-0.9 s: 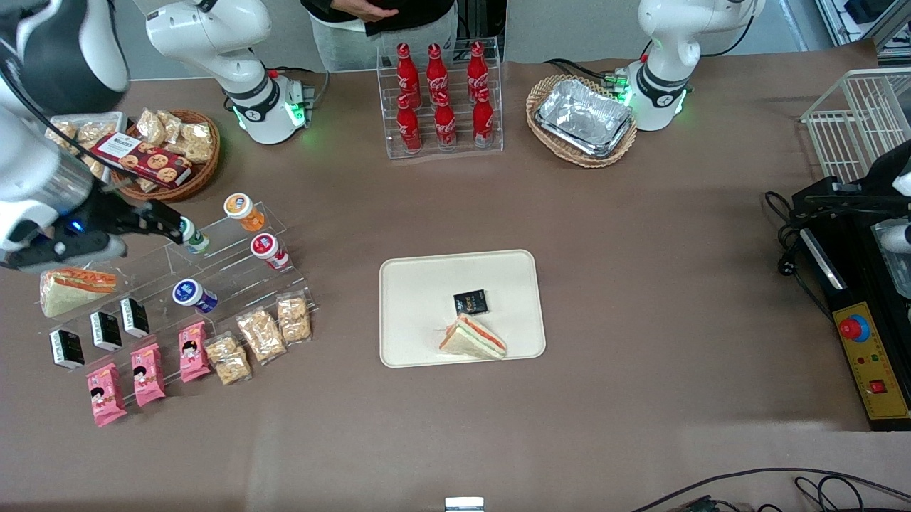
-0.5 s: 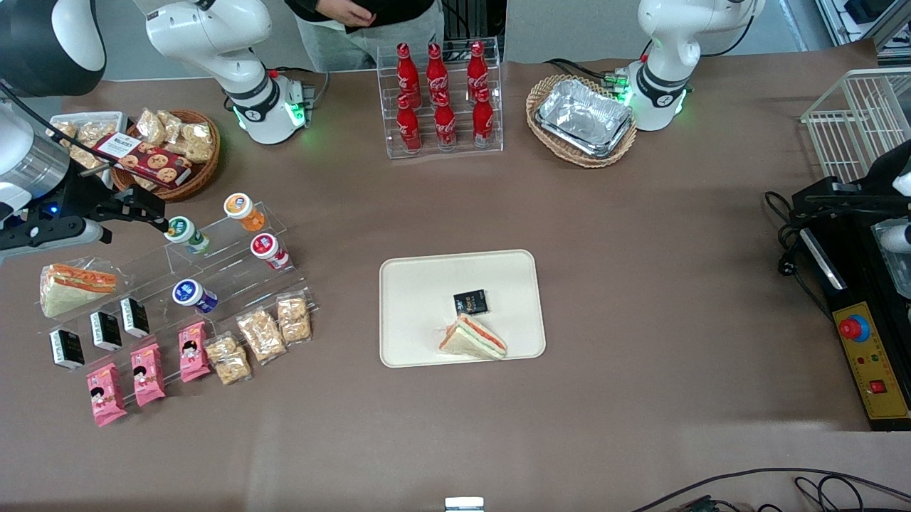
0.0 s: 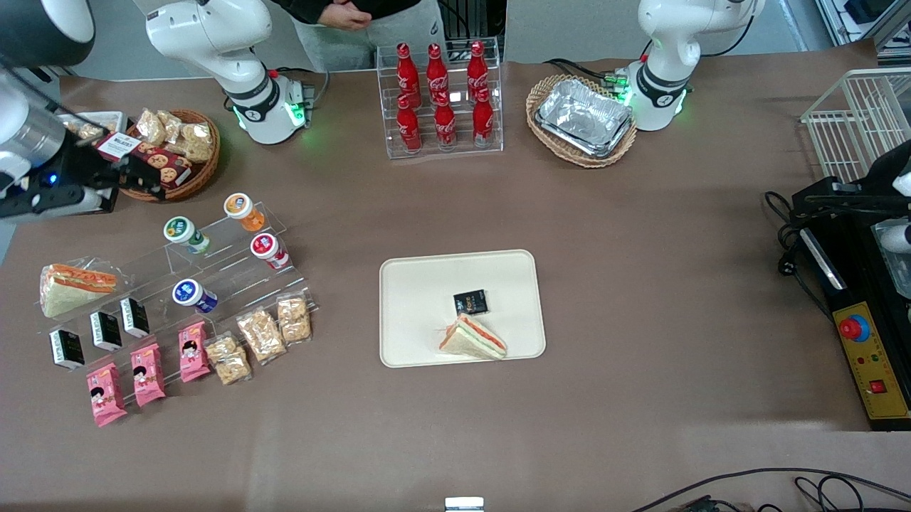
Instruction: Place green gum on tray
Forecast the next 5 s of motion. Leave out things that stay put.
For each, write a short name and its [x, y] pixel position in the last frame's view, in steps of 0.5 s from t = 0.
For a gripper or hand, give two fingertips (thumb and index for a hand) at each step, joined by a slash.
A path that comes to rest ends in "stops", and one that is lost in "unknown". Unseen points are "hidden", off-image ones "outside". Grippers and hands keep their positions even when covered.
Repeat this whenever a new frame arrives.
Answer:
green gum bottle: [186, 235] [186, 235] [186, 235] [186, 235] [198, 226] [224, 207] [249, 189] [327, 192] [395, 225] [406, 254] [404, 264]
human hand: [354, 10]/[369, 18] [418, 6]/[428, 16] [400, 7]/[411, 17] [386, 12]/[394, 24] [376, 20]/[378, 33] [363, 27]/[364, 40] [350, 34]/[350, 46] outside outside outside outside
gripper: [114, 205]/[164, 195] [137, 193]/[182, 184] [141, 204]/[185, 197] [155, 234]/[196, 228] [170, 234]/[196, 231] [159, 234]/[185, 229] [153, 187]/[183, 182] [312, 175]/[342, 175] [384, 219]/[411, 219] [398, 243]/[422, 244] [388, 267]/[411, 270]

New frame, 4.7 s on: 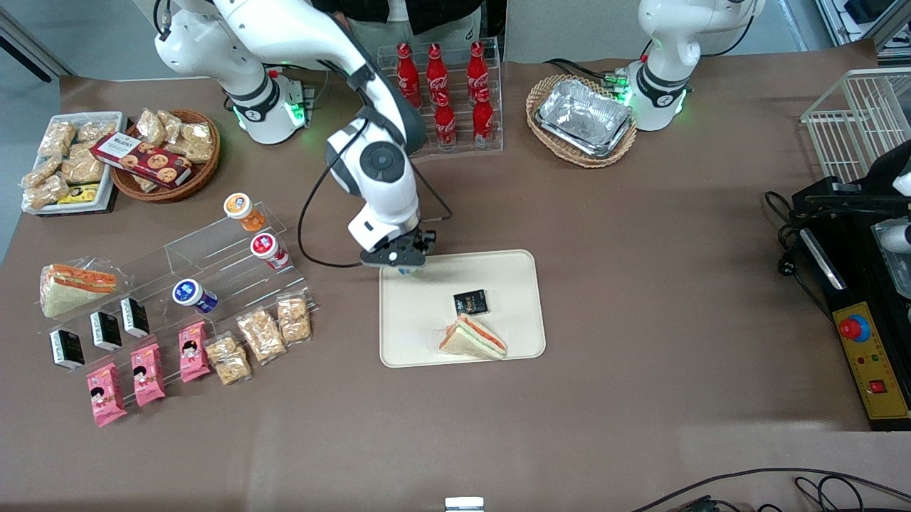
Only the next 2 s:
gripper: [396, 254]/[420, 255] [387, 269]/[409, 272] [389, 267]/[418, 273] [355, 268]/[393, 276] [218, 256]/[265, 256]

